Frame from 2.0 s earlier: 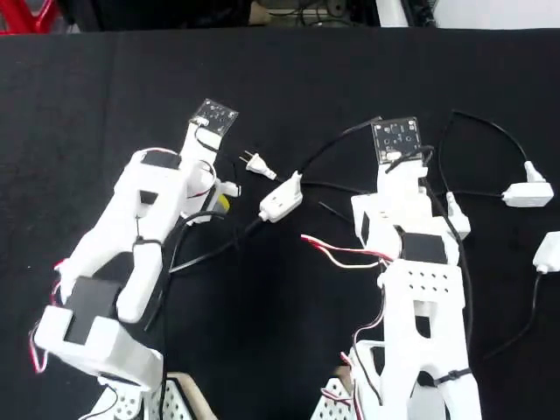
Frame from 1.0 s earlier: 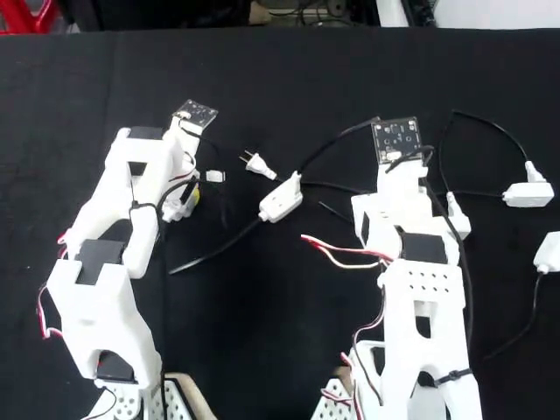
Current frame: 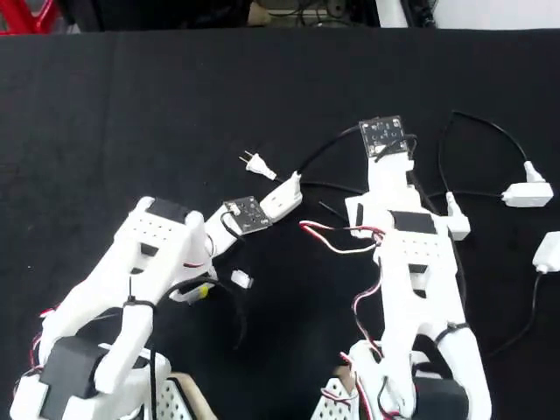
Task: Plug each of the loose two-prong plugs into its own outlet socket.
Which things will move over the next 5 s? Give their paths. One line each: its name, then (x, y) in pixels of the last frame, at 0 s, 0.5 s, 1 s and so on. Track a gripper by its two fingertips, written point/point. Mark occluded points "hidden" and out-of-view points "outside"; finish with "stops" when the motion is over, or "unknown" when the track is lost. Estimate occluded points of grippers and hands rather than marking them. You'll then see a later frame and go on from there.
white two-prong plug: (259, 165) (259, 165) (259, 165) (259, 165) (259, 165) hidden hidden hidden hidden (248, 133) (253, 105)
white outlet socket: (190, 289) (192, 284) (194, 280) (191, 276) stops
left gripper: (181, 276)/(200, 296) (180, 272)/(201, 291) (178, 263)/(202, 282) (172, 240)/(204, 255) (109, 219)/(165, 209) (119, 241)/(162, 233) (128, 264)/(159, 257) (131, 271)/(158, 265) (131, 271)/(158, 265) (145, 270)/(162, 271) (145, 270)/(162, 271)
right gripper: (372, 219)/(385, 217) (372, 219)/(385, 217) (372, 219)/(385, 217) (372, 219)/(385, 217) (371, 215)/(384, 211) (318, 202)/(330, 192) (265, 188)/(276, 173) (251, 178)/(265, 158) (255, 173)/(264, 161) (248, 141)/(255, 127) (250, 154)/(255, 138)

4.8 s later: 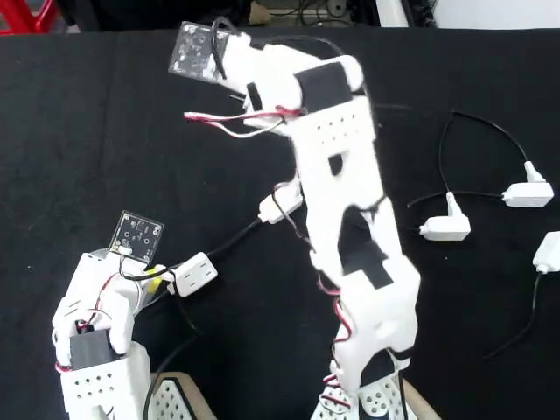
white two-prong plug: (253, 105) hidden hidden hidden hidden (270, 279) (270, 279) (270, 279) (270, 281) stops
right gripper: (253, 114)/(260, 98) (245, 213)/(247, 199) (268, 288)/(265, 273) (273, 286)/(269, 272) (278, 285)/(273, 271) (276, 286)/(275, 269) (268, 289)/(273, 270) (269, 288)/(274, 272) (278, 287)/(280, 273) (289, 285)/(288, 273) (285, 291)/(285, 273)

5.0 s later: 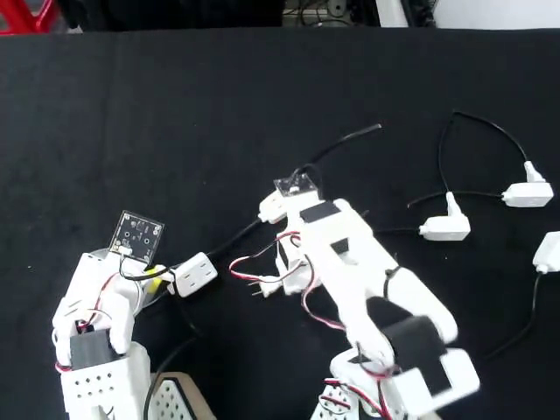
white two-prong plug: (270, 284) (266, 275) (262, 265) (258, 258) (256, 259) hidden (249, 254) (226, 259) (229, 258) (235, 255) (233, 256)
white outlet socket: (193, 275) (193, 274) (193, 274) (193, 273) (193, 273) (193, 273) (193, 273) (183, 276) stops
right gripper: (285, 291)/(285, 273) (278, 281)/(278, 264) (271, 271)/(271, 255) (264, 263)/(265, 248) (257, 266)/(262, 250) (252, 263)/(262, 249) (248, 263)/(259, 247) (236, 270)/(244, 252) (249, 268)/(257, 252) (260, 265)/(268, 250) (258, 265)/(267, 250)

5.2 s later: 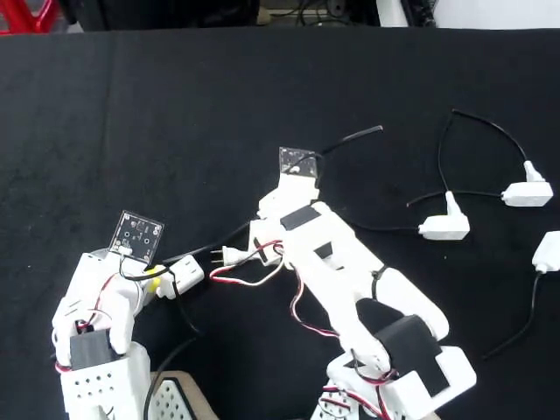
white two-prong plug: (233, 256) (233, 256) (233, 256) (224, 258) (215, 261) (217, 263) (223, 265) (220, 264) (215, 262) (209, 261) (247, 278)
right gripper: (258, 265)/(267, 250) (272, 252)/(281, 241) (239, 264)/(249, 248) (225, 267)/(233, 250) (217, 269)/(223, 252) (230, 268)/(237, 251) (249, 266)/(256, 250) (241, 266)/(248, 250) (226, 267)/(234, 251) (210, 268)/(219, 251) (230, 278)/(246, 266)

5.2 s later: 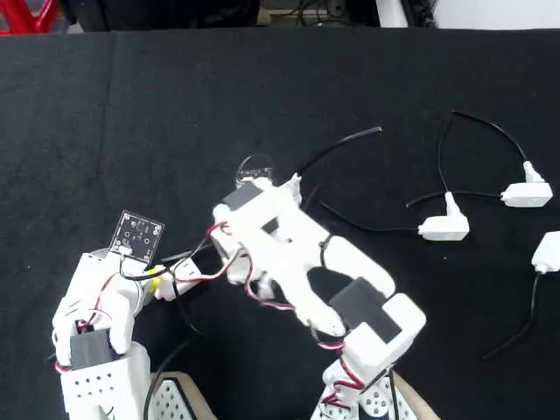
white two-prong plug: (266, 287) (281, 290) (290, 291) (290, 291) (290, 291) hidden hidden hidden (265, 283) stops
right gripper: (242, 283)/(261, 274) (262, 284)/(281, 276) (276, 286)/(294, 277) (279, 289)/(295, 280) (279, 281)/(294, 272) (270, 268)/(285, 258) (248, 292)/(261, 279) (251, 289)/(264, 277) (253, 286)/(267, 274) stops

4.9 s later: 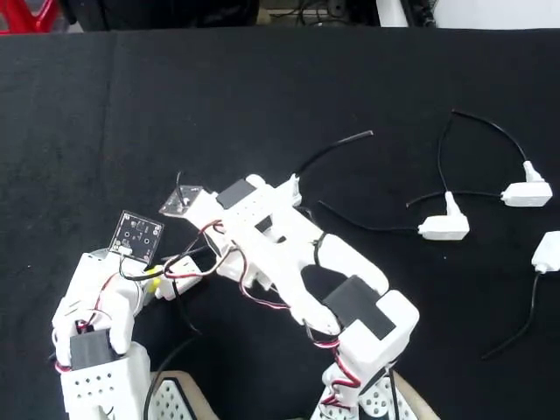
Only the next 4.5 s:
white two-prong plug: (263, 280) (267, 286) (270, 291) (269, 281) hidden hidden hidden hidden hidden (191, 263)
left gripper: (145, 270)/(159, 272) (145, 270)/(159, 272) (145, 270)/(159, 272) (145, 270)/(159, 272) (133, 261)/(162, 259) (133, 252)/(184, 250) (134, 244)/(199, 244) (136, 235)/(201, 236) (108, 233)/(168, 226) (26, 249)/(81, 214)
right gripper: (251, 282)/(265, 271) (255, 288)/(269, 276) (258, 292)/(273, 281) (257, 281)/(271, 270) (221, 278)/(234, 267) (201, 280)/(214, 268) (197, 281)/(211, 269) (197, 281)/(210, 270) (194, 279)/(207, 268) (187, 274)/(200, 261)

